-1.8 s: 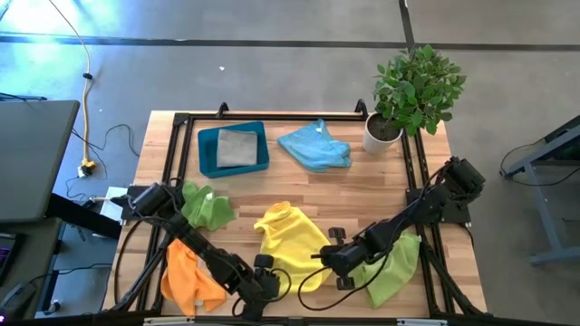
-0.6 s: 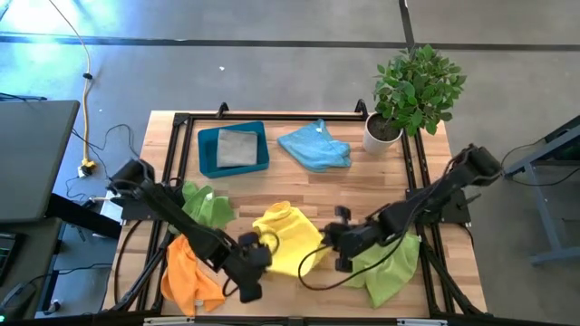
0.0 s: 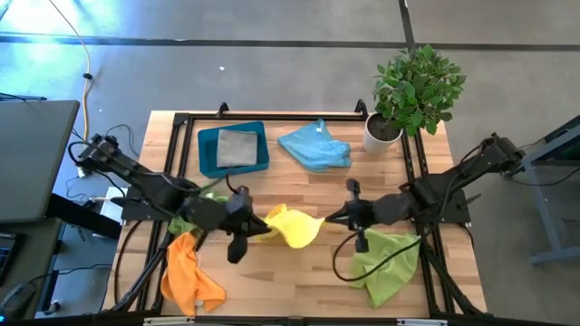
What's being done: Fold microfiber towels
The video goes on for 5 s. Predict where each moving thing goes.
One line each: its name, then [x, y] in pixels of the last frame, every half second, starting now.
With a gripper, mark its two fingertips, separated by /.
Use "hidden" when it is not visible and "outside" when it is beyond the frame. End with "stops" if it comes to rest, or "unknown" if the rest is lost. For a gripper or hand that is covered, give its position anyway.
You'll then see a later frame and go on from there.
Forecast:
yellow microfiber towel: [292, 226] [295, 225] [295, 227] [303, 220] [302, 209] [301, 196] [303, 173] [293, 219] [296, 229] [300, 210] [305, 185]
robot's left gripper: [272, 228]/[272, 228] [268, 229]/[268, 229] [271, 225]/[271, 225] [270, 196]/[270, 196] [269, 204]/[269, 204] [271, 158]/[271, 158] [266, 183]/[266, 183] [269, 251]/[269, 251] [274, 254]/[274, 254] [275, 206]/[275, 206] [278, 159]/[278, 159]
robot's right gripper: [326, 220]/[326, 220] [328, 221]/[328, 221] [335, 214]/[335, 214] [344, 194]/[344, 194] [344, 185]/[344, 185] [339, 156]/[339, 156] [337, 173]/[337, 172] [331, 241]/[331, 241] [334, 246]/[333, 246] [341, 194]/[341, 194] [343, 151]/[343, 151]

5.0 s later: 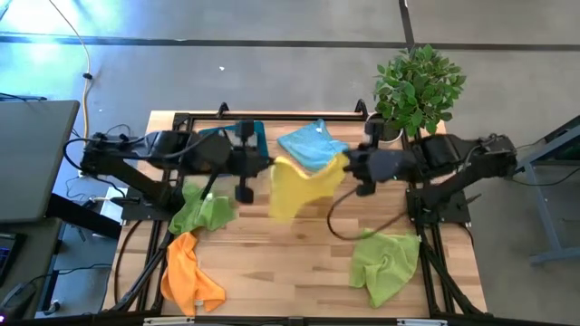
yellow microfiber towel: [305, 185] [304, 175] [298, 215] [294, 241] [293, 235] [292, 230] [290, 226] [288, 223] [286, 220] stops
robot's left gripper: [278, 159]/[278, 159] [276, 187]/[276, 188] [279, 255]/[279, 255] [278, 270]/[278, 270] [265, 239]/[265, 240] [260, 220]/[260, 221] [256, 212]/[256, 212] [252, 208]/[253, 208] [249, 202]/[250, 204] [243, 196]/[247, 204] [265, 218]/[264, 227]
robot's right gripper: [343, 151]/[343, 151] [341, 168]/[341, 167] [337, 242]/[337, 242] [332, 250]/[332, 250] [319, 220]/[319, 220] [313, 203]/[313, 203] [310, 195]/[310, 195] [308, 190]/[308, 190] [309, 190]/[309, 186] [304, 201]/[306, 195] [305, 223]/[308, 218]

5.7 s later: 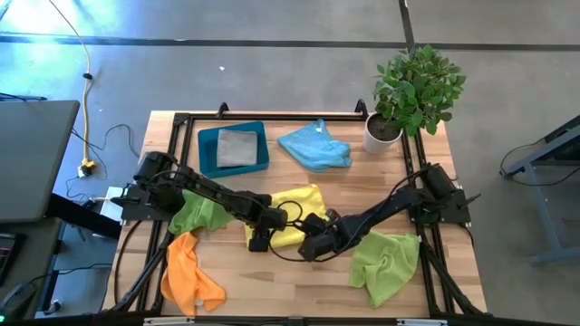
yellow microfiber towel: [285, 218] [282, 227] [282, 228] [285, 228] [286, 230] [287, 227] [288, 224] [288, 224] [288, 224] [288, 224] [283, 228]
robot's left gripper: [267, 227]/[266, 235] [273, 248]/[272, 256] [276, 241]/[274, 250] [262, 239]/[260, 247] [262, 244]/[260, 252] [277, 260]/[276, 268] [264, 266]/[260, 274] [266, 260]/[263, 269] [263, 256]/[259, 264] [264, 254]/[262, 259] [259, 262]/[259, 263]
robot's right gripper: [306, 234]/[310, 229] [308, 222]/[311, 217] [302, 223]/[306, 218] [290, 243]/[293, 237] [295, 248]/[297, 242] [303, 238]/[305, 231] [303, 256]/[304, 248] [302, 271]/[303, 264] [306, 273]/[306, 266] [305, 267]/[306, 263] [306, 270]/[306, 270]

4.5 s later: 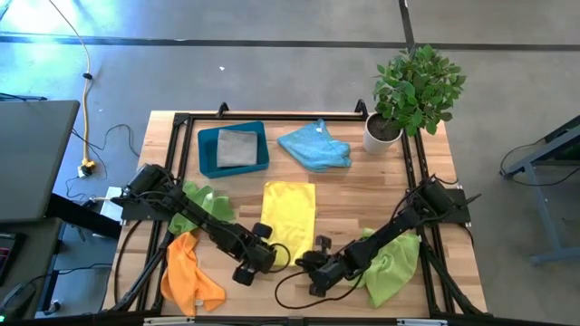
yellow microfiber towel: [288, 224] [283, 228] [278, 233] [273, 237] [273, 221] [277, 202] [281, 187] [282, 181] stops
gray folded towel: [237, 148] [237, 148] [237, 148] [237, 148] [237, 148] [237, 148] [237, 148] [237, 148] [236, 151] [235, 156] [235, 160]
robot's left gripper: [264, 254]/[262, 259] [259, 262]/[259, 263] [250, 285]/[250, 285] [250, 252]/[250, 252] [253, 219]/[253, 219] [256, 190]/[256, 190] [265, 169]/[266, 170] [268, 163]/[268, 163] [270, 160]/[271, 161] [265, 159]/[269, 167] [270, 167]/[274, 176]
robot's right gripper: [305, 267]/[306, 263] [306, 270]/[306, 270] [300, 287]/[300, 287] [292, 245]/[292, 245] [292, 210]/[292, 210] [296, 188]/[296, 188] [303, 174]/[303, 174] [306, 166]/[306, 166] [308, 164]/[308, 162] stops

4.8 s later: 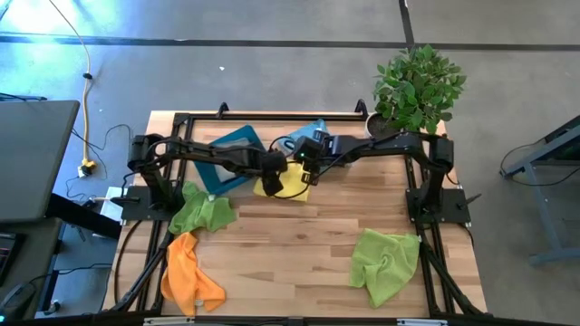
yellow microfiber towel: [282, 180] [282, 179] [285, 181] [287, 196] [290, 214] [291, 222] [291, 223] [291, 223] [291, 223] stops
robot's left gripper: [268, 165]/[273, 174] [268, 170]/[273, 180] [260, 175]/[264, 185] [258, 198]/[262, 208] [252, 225]/[253, 236] [256, 218]/[262, 226] [270, 209]/[278, 215] [266, 209]/[275, 214] [264, 212]/[273, 216] [270, 215]/[275, 218] [276, 219]/[277, 219]
robot's right gripper: [306, 164]/[308, 156] [305, 177]/[307, 169] [298, 189]/[299, 182] [301, 210]/[303, 203] [304, 238]/[306, 230] [321, 231]/[324, 223] [351, 207]/[354, 198] [354, 218]/[356, 211] [354, 225]/[355, 217] [354, 225]/[356, 217] [357, 229]/[358, 222]

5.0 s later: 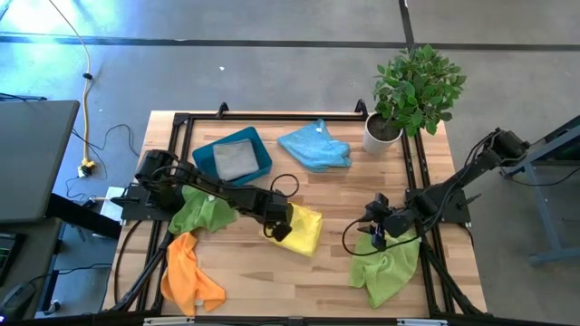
yellow microfiber towel: [293, 227] [260, 203] [240, 161] [236, 147] [239, 136] [258, 125] [265, 135] [244, 154] [232, 163] stops
robot's left gripper: [275, 218]/[275, 218] [249, 176]/[249, 176] [227, 132]/[228, 132] [237, 130]/[237, 130] [232, 127]/[232, 127] [258, 115]/[259, 115] [244, 138]/[245, 138] [223, 154]/[224, 154] [214, 162]/[218, 164] [216, 157]/[223, 162] [256, 184]/[260, 191]

